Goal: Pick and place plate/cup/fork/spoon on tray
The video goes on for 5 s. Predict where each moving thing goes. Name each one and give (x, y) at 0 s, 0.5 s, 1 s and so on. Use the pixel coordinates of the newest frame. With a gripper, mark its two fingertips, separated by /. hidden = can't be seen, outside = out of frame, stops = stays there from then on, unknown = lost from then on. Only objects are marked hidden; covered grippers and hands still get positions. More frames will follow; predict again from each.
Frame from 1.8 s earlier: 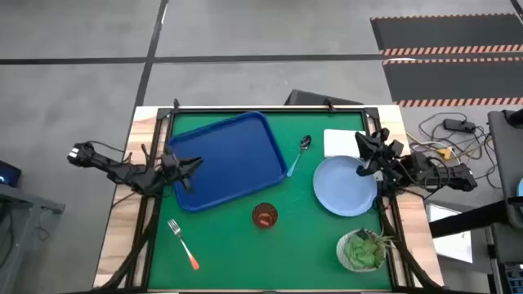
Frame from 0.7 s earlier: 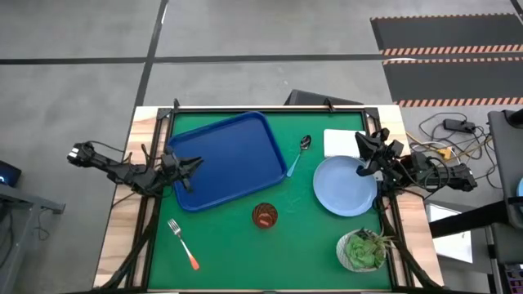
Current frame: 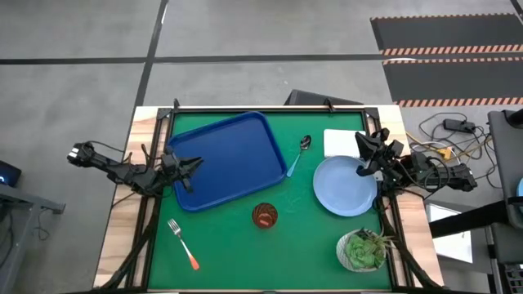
robot's left gripper: (201, 158)/(202, 159) (201, 158)/(202, 160) (201, 158)/(202, 160) (192, 147)/(193, 148) (185, 146)/(185, 147) (206, 142)/(206, 143) (252, 161)/(253, 163) (263, 183)/(264, 185) (263, 203)/(263, 205) (261, 195)/(264, 202) (261, 200)/(263, 209)
robot's right gripper: (356, 135)/(356, 135) (356, 135)/(356, 135) (356, 135)/(356, 135) (356, 134)/(356, 134) (356, 135)/(356, 135) (362, 130)/(362, 130) stops

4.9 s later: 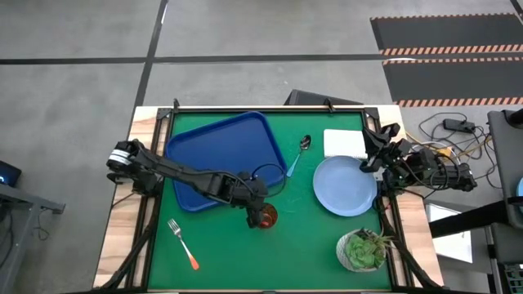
red translucent cup: (265, 216) (265, 216) (250, 201) (226, 175) (202, 150) (190, 148) stops
robot's left gripper: (261, 197)/(264, 206) (260, 204)/(262, 213) (261, 206)/(261, 206) (251, 179)/(251, 179) (190, 145)/(190, 145) (177, 145)/(177, 145) (171, 143)/(172, 143) (171, 143)/(173, 143) (177, 142)/(178, 141) (176, 140)/(178, 140) (194, 140)/(196, 141)

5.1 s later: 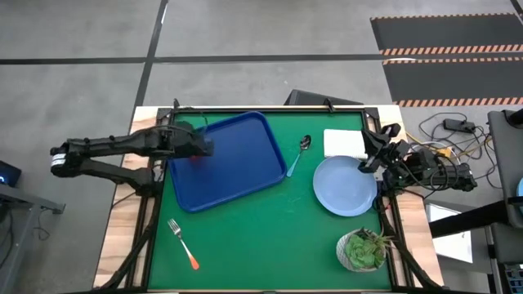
fork with orange handle: (184, 244) (184, 244) (184, 244) (184, 244) (184, 244) (184, 244) (184, 249) (208, 234) (233, 194) (236, 163) (234, 157)
robot's left gripper: (200, 143)/(202, 143) (235, 192)/(236, 192) (197, 250)/(198, 250) (183, 247)/(185, 247) (179, 244)/(186, 244) (180, 245)/(187, 246) (185, 247)/(185, 247) (205, 238)/(205, 238) (241, 185)/(241, 185) (237, 157)/(237, 157) (235, 152)/(235, 152)
robot's right gripper: (362, 130)/(362, 130) (370, 127)/(370, 127) stops

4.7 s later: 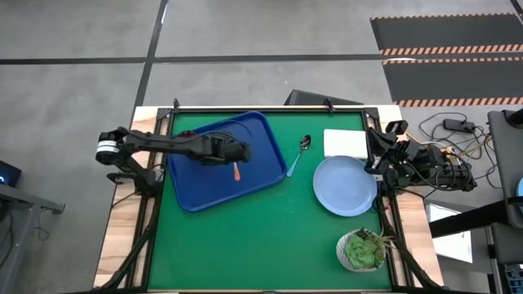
robot's left gripper: (234, 152)/(234, 152) (236, 154)/(236, 154) (233, 156)/(236, 155) (251, 151)/(254, 153) (262, 159)/(263, 163) (250, 155)/(251, 159) (222, 147)/(223, 151) (209, 144)/(211, 148) (207, 142)/(209, 146) (207, 141)/(209, 145) (206, 138)/(208, 142)
robot's right gripper: (369, 129)/(369, 129) (369, 129)/(369, 129) (369, 129)/(369, 129) (367, 132)/(367, 132) (329, 145)/(329, 145) (289, 142)/(289, 142) (257, 145)/(257, 145) (239, 143)/(239, 143) (225, 144)/(225, 144) (219, 153)/(219, 153) (224, 155)/(224, 155)

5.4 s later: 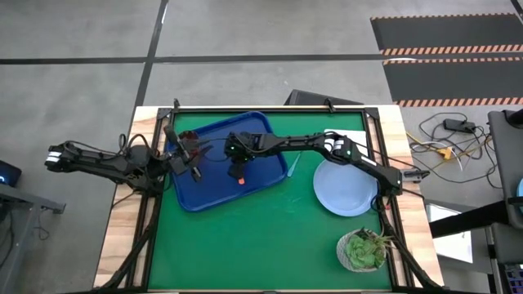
red translucent cup: (188, 145) (189, 145) (191, 145) (192, 145) (192, 145) (195, 146) stops
fork with orange handle: (237, 161) (239, 160) (241, 159) (244, 158) (252, 158) (257, 159) (260, 160) (261, 158) stops
dark blue tray: (226, 161) (228, 161) (229, 161) (230, 161) (231, 161) (234, 161) stops
robot's left gripper: (206, 138)/(208, 142) (203, 134)/(205, 137) (190, 122)/(193, 125) (186, 121)/(190, 124) stops
robot's right gripper: (227, 155)/(227, 155) (232, 156)/(232, 156) (238, 156)/(238, 156) (240, 156)/(240, 156) (237, 174)/(237, 174) (248, 176)/(248, 176) (258, 173)/(258, 173) (259, 171)/(259, 171) (277, 153)/(277, 152) (297, 148)/(297, 148) (299, 152)/(300, 152)

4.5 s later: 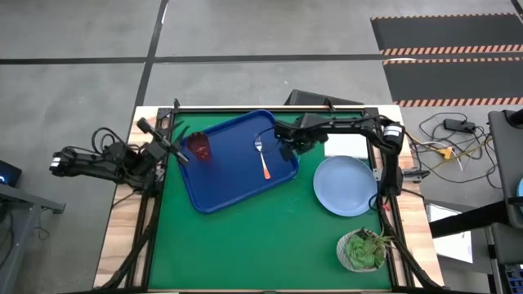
spoon with light blue handle: (301, 155) (301, 155) (301, 155) (301, 155) (302, 156) (303, 154) (298, 146) (285, 144) (278, 148) (274, 150) (274, 150)
robot's right gripper: (297, 148)/(297, 148) (299, 152)/(300, 152) (292, 150)/(298, 149) (294, 152)/(299, 151) (295, 152)/(298, 152) (296, 151)/(297, 151) (291, 136)/(291, 136) (275, 137)/(275, 137) (264, 144)/(264, 144) stops

